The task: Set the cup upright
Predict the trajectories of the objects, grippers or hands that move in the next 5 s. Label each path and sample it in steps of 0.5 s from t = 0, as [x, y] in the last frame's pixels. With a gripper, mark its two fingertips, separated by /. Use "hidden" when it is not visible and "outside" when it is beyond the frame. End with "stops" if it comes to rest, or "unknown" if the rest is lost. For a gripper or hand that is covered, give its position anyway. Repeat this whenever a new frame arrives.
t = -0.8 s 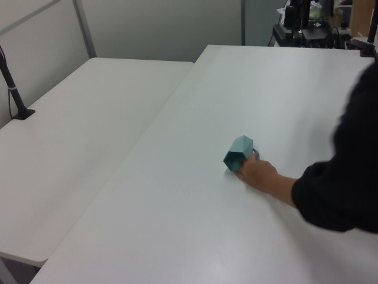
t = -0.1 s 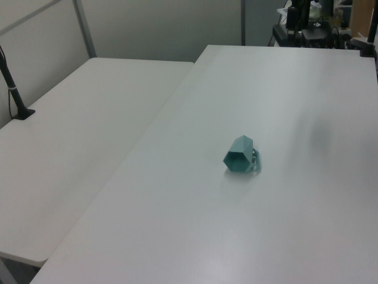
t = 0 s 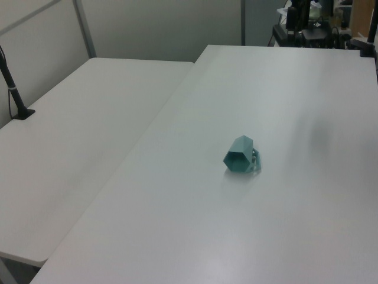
gripper: [299, 30]/[292, 40] [283, 40]/[275, 54] [255, 78]/[244, 101] [251, 101]/[242, 130] [245, 114]/[239, 144] [243, 120]/[238, 150] [244, 125]/[239, 154] [244, 130]/[240, 159] [243, 132]/[240, 156] [240, 141]/[239, 146] [239, 139]/[239, 142]

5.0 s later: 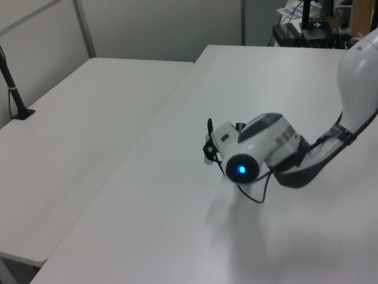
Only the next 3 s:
teal hexagonal cup: hidden [243, 96] [263, 94] [280, 100] [281, 110] stops
gripper: [239, 139]/[239, 142] [244, 95]/[243, 97] [271, 84]/[270, 85] [286, 97]/[285, 98] [287, 104]/[286, 105] [286, 106]/[283, 109] [291, 79]/[278, 89]

